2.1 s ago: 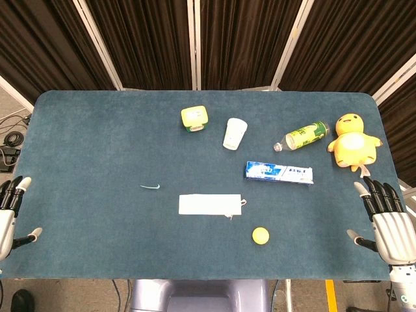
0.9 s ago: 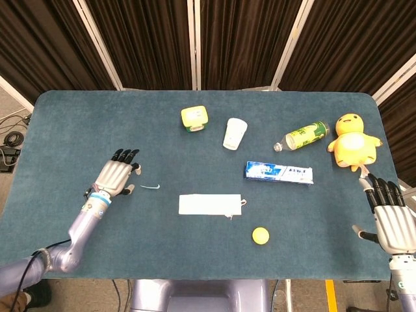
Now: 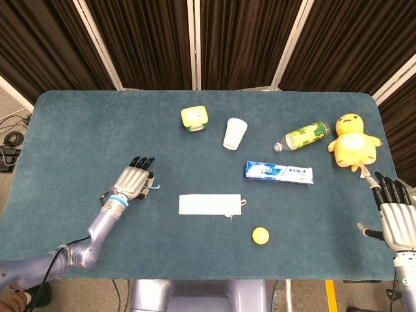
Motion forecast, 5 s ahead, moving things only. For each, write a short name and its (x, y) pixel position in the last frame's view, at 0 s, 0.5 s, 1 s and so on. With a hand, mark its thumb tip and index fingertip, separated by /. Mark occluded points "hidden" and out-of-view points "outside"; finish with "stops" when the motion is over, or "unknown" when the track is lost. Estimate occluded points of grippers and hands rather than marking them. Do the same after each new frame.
small light-blue plastic hook: (151, 187) (158, 190) (183, 193) hidden (200, 198) stops
left robot hand: (147, 189)/(150, 185) (154, 189)/(157, 185) (184, 193)/(188, 188) (197, 198)/(202, 191) (185, 205)/(199, 184) (136, 197)/(145, 160) (68, 196)/(61, 148) (62, 198)/(53, 149) stops
right robot hand: (359, 225)/(367, 177) (361, 224)/(371, 177) (364, 223)/(375, 176) (368, 223)/(382, 175) (367, 224)/(380, 175) (339, 219)/(341, 176) (293, 207)/(277, 174) (240, 204)/(229, 186) (227, 210)/(216, 193) (222, 210)/(210, 196) (216, 210)/(203, 201)

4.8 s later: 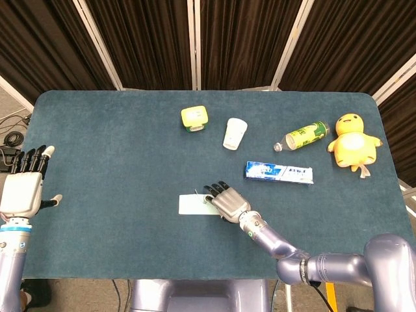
right robot hand: (218, 209)/(205, 199) (212, 213)/(199, 205) (209, 214)/(196, 208) (207, 216)/(194, 211) (210, 216)/(196, 210) (213, 215)/(200, 209) (213, 215)/(201, 209) (213, 213)/(201, 207) (214, 213)/(202, 207) (215, 214)/(203, 208) (216, 211)/(203, 203)

